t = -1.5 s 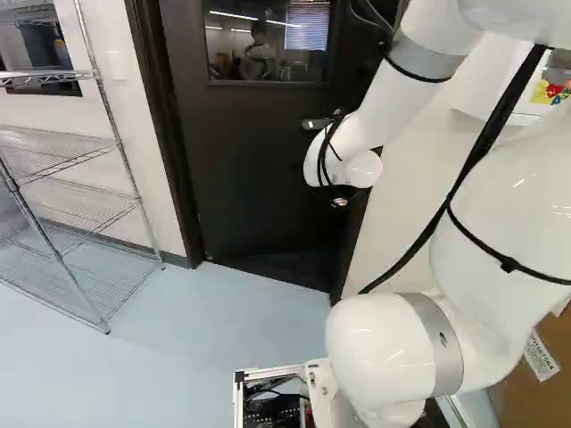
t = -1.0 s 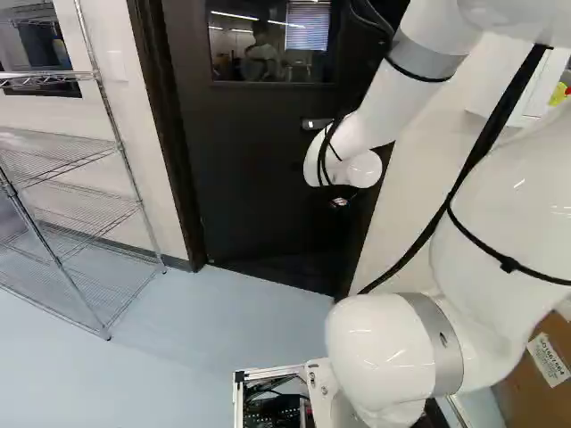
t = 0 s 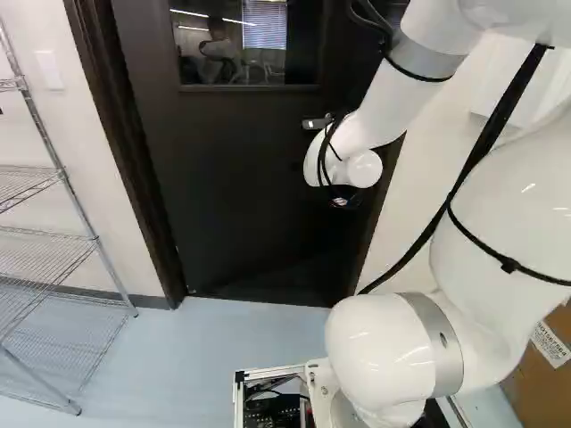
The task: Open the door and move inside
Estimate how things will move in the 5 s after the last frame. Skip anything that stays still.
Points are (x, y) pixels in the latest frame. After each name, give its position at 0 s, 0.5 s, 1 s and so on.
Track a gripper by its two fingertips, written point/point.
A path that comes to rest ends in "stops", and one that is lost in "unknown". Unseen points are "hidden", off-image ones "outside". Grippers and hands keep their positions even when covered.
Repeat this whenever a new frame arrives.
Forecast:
dark door with window: (244, 132) (236, 137) (229, 143) (221, 148) (217, 149) (213, 151) (208, 152) (202, 152) (197, 151) (191, 150) (185, 150)
robot's right gripper: (295, 162)/(330, 159) (295, 162)/(330, 159) (295, 162)/(330, 159) (295, 162)/(330, 159) (293, 161)/(327, 158) (291, 158)/(325, 156) (283, 154)/(315, 153) (274, 150)/(305, 150) (265, 147)/(296, 148) (256, 144)/(286, 145) (245, 142)/(274, 143)

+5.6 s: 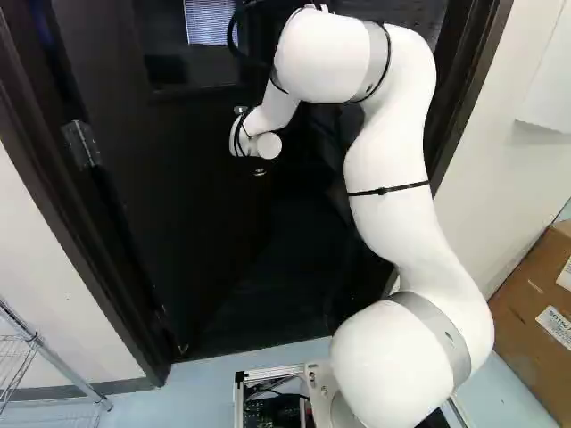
dark door with window: (178, 149) (172, 149) (166, 149) (160, 149) (153, 149) (147, 149) (141, 149) (131, 150) (124, 151) stops
robot's right gripper: (232, 141)/(262, 141) (221, 141)/(251, 141) (210, 141)/(240, 141) (200, 142)/(230, 141) (189, 142)/(220, 141) (178, 143)/(210, 141) (167, 144)/(199, 141) (153, 147)/(185, 141) (148, 149)/(180, 140) (151, 148)/(183, 140) (162, 148)/(194, 141)

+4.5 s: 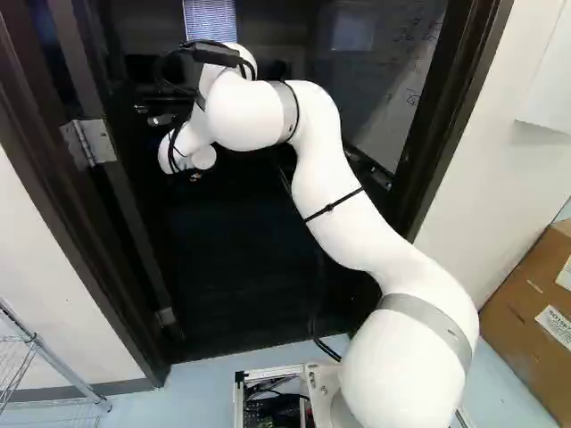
robot's right gripper: (151, 148)/(183, 140) (162, 148)/(194, 141) (173, 149)/(205, 142) (185, 150)/(217, 143) (197, 151)/(229, 144) (209, 153)/(241, 146) (225, 153)/(257, 150) (239, 155)/(273, 154) (249, 159)/(284, 159) (258, 163)/(294, 163) (265, 157)/(303, 158)

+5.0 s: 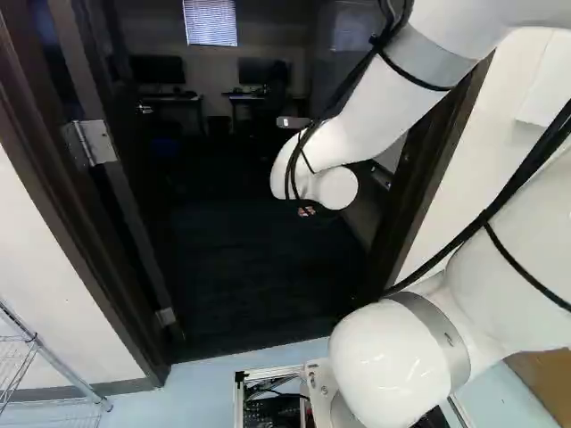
dark door with window: (124, 151) (126, 150) (127, 150) (124, 152) (119, 158) (113, 166) (104, 176) (95, 186) (85, 198) (76, 210) (66, 226)

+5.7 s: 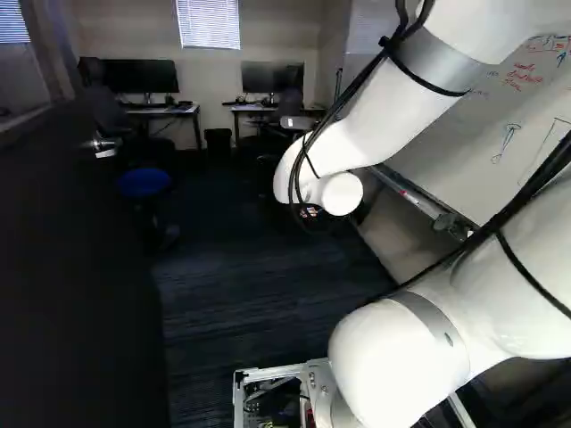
dark door with window: (56, 247) (52, 263) (47, 281) (43, 303) (38, 328) (30, 345) (21, 360) (12, 376) stops
robot's right gripper: (267, 155)/(306, 156) (267, 155)/(306, 156) (267, 155)/(306, 156) (267, 155)/(306, 156) (267, 155)/(306, 156) (267, 155)/(306, 156) (267, 155)/(306, 156) (267, 155)/(306, 156) (267, 155)/(306, 156) (269, 157)/(307, 157) (279, 169)/(317, 168)

